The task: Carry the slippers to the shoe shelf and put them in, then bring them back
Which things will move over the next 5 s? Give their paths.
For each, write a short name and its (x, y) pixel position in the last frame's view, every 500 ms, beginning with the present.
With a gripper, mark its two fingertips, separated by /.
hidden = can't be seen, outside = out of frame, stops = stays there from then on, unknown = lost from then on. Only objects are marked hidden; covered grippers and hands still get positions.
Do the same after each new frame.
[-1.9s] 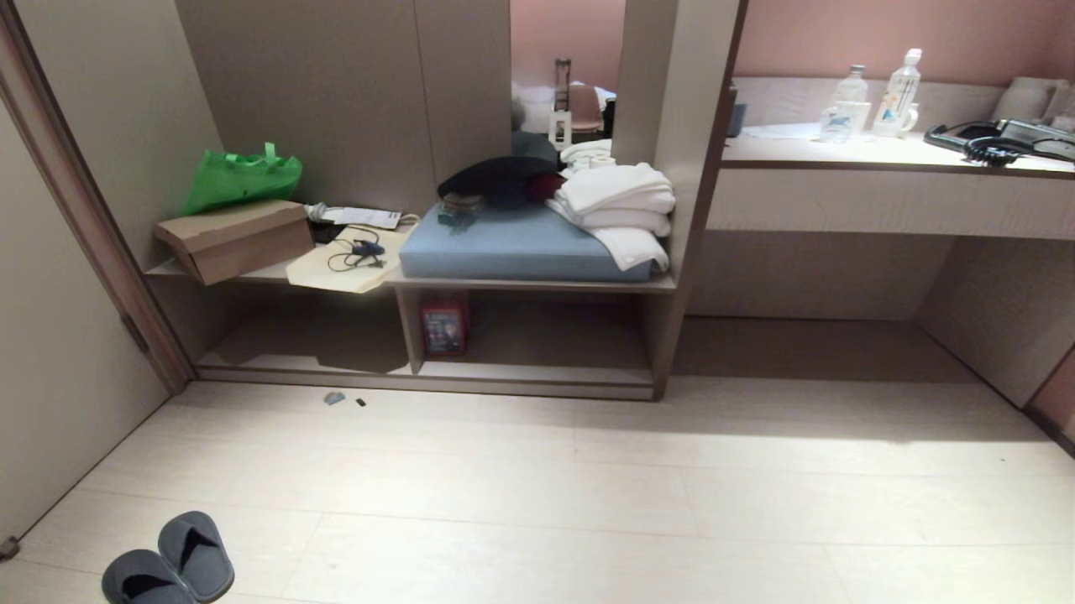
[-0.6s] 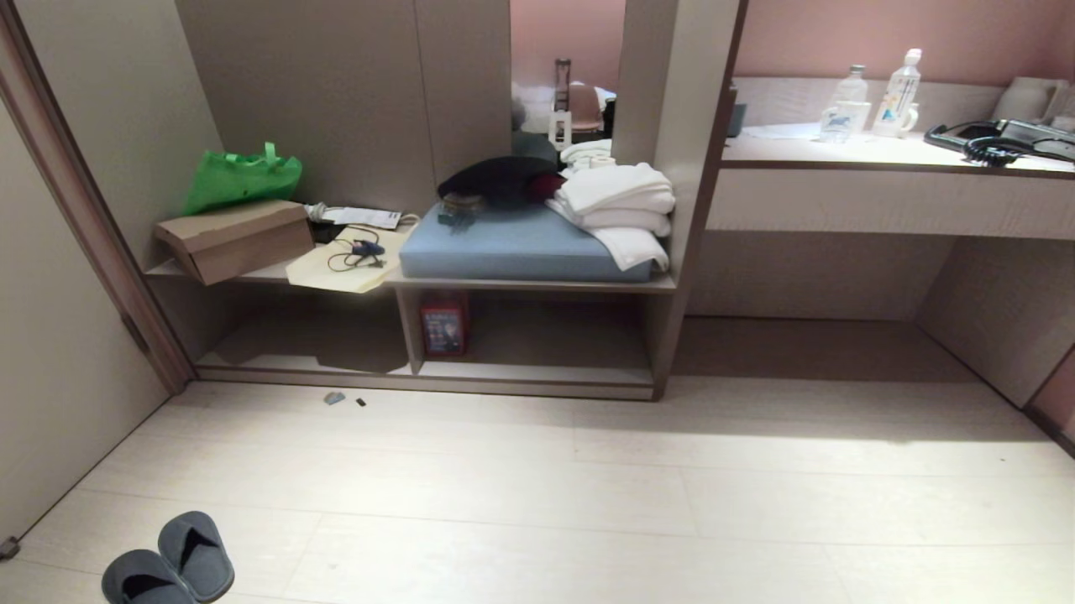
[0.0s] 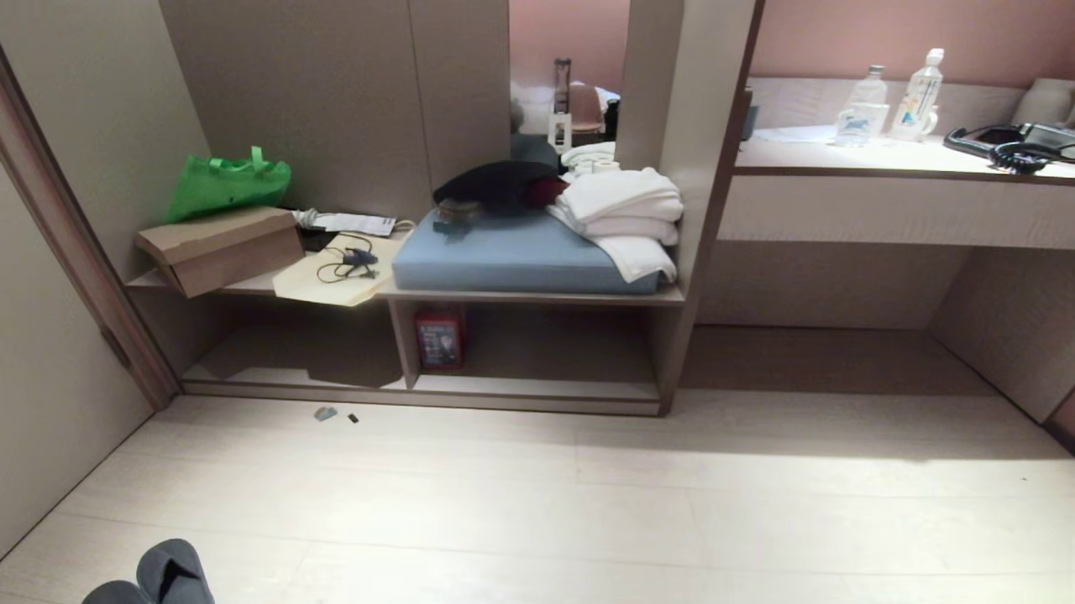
gray slipper: (119, 602) hidden hidden hidden hidden (151, 602) (230, 572) (348, 528) (410, 511) (422, 520) (427, 540)
gray slipper: (176, 587) hidden hidden hidden hidden (205, 602) (279, 571) (391, 524) (451, 507) (464, 517) (470, 539)

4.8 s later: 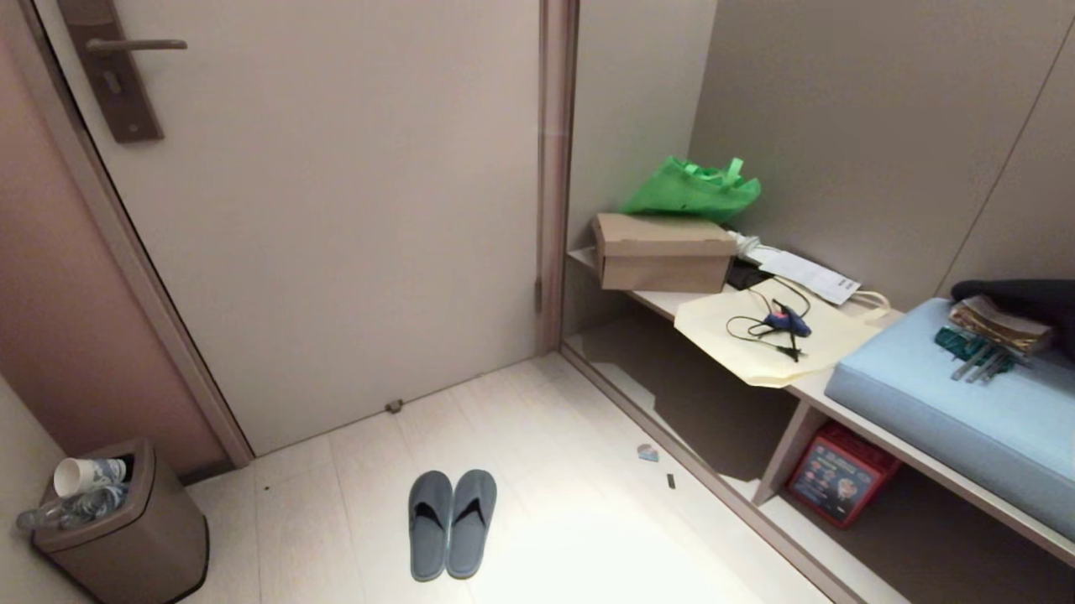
gray slipper: (430, 525) (423, 556) (422, 557) (420, 557) (410, 557) (369, 557) (357, 553) (355, 540) (353, 516) (350, 490) (345, 465)
gray slipper: (472, 523) (467, 554) (467, 555) (465, 555) (455, 555) (413, 557) (401, 553) (398, 540) (396, 516) (393, 490) (389, 465)

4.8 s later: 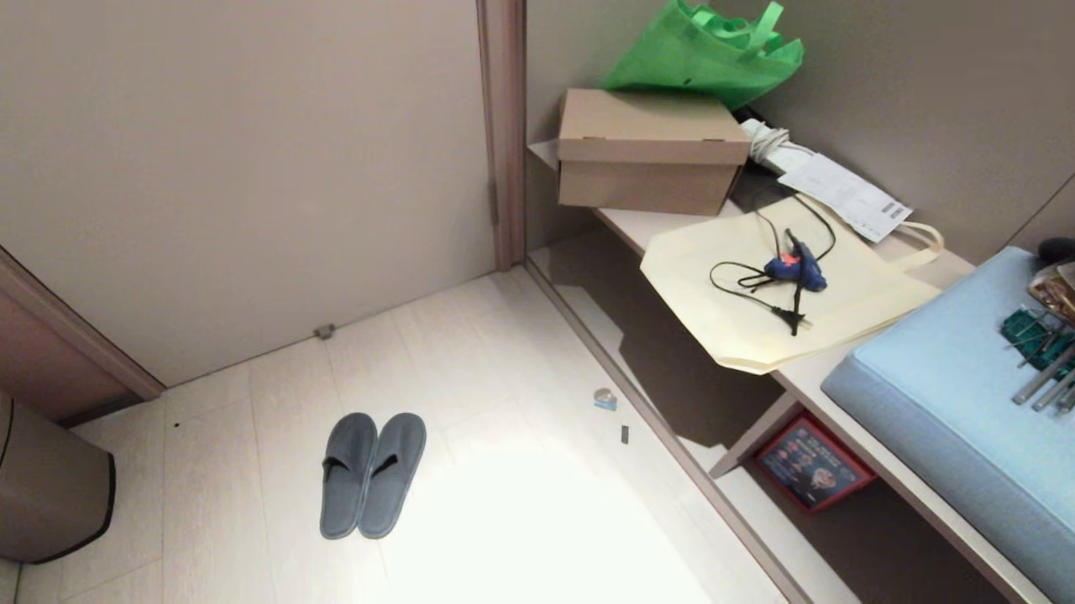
gray slipper: (348, 475) (340, 450) (333, 426) (325, 401) (311, 378) (296, 355) (277, 332) (252, 307) (222, 282) (194, 263) (188, 260)
gray slipper: (391, 475) (387, 450) (382, 426) (376, 401) (368, 378) (358, 355) (345, 332) (328, 307) (305, 282) (284, 262) (280, 258)

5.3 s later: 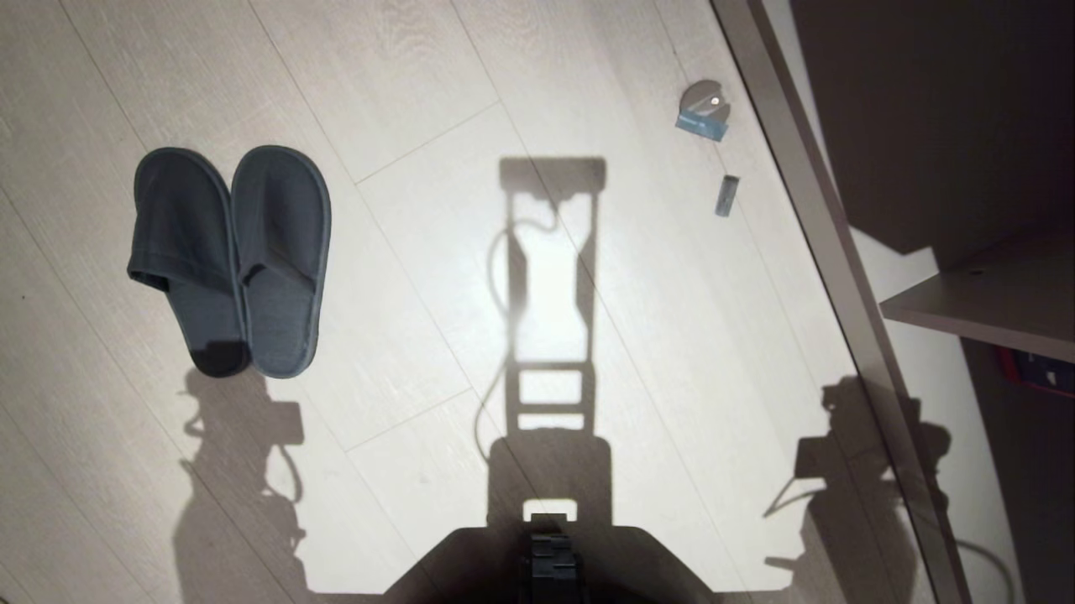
gray slipper: (188, 260) (188, 260) (188, 260) (188, 260) (188, 260) (188, 260) (188, 260) (187, 259) (186, 254) (184, 246) (183, 235)
robot's left gripper: outside (32, 476)/(37, 476) (144, 375)/(148, 375) (128, 399)/(146, 396) (122, 353)/(183, 351) (157, 327)/(231, 337) (151, 290)/(233, 307) (160, 264)/(242, 281) (174, 254)/(254, 269) (177, 246)/(256, 261) (175, 219)/(256, 236)

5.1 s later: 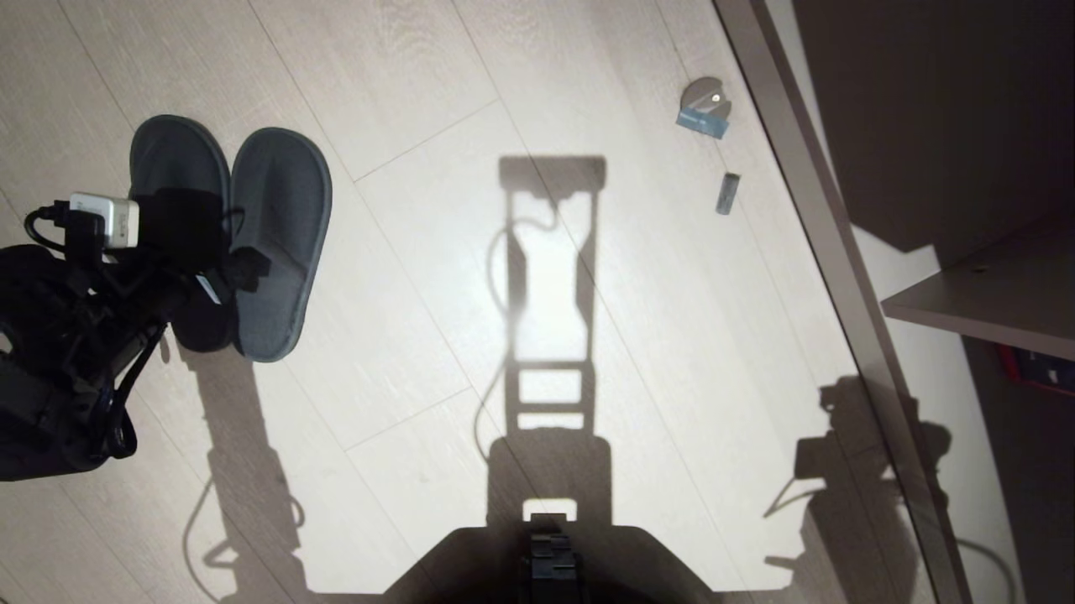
gray slipper: (183, 232) (184, 230) (180, 226) (155, 214) (99, 208) (28, 265) (8, 381) (16, 466) (13, 522) (7, 539) (2, 555)
gray slipper: (279, 242) (277, 245) (268, 248) (241, 235) (192, 222) (125, 277) (76, 418) (77, 538) (82, 580) (65, 588) (54, 596)
robot's left gripper: (181, 218)/(261, 236) (205, 220)/(255, 232) (225, 224)/(229, 225) (206, 208)/(210, 209) (160, 180)/(165, 180) (76, 229)/(82, 230) outside/(2, 374) outside outside outside outside

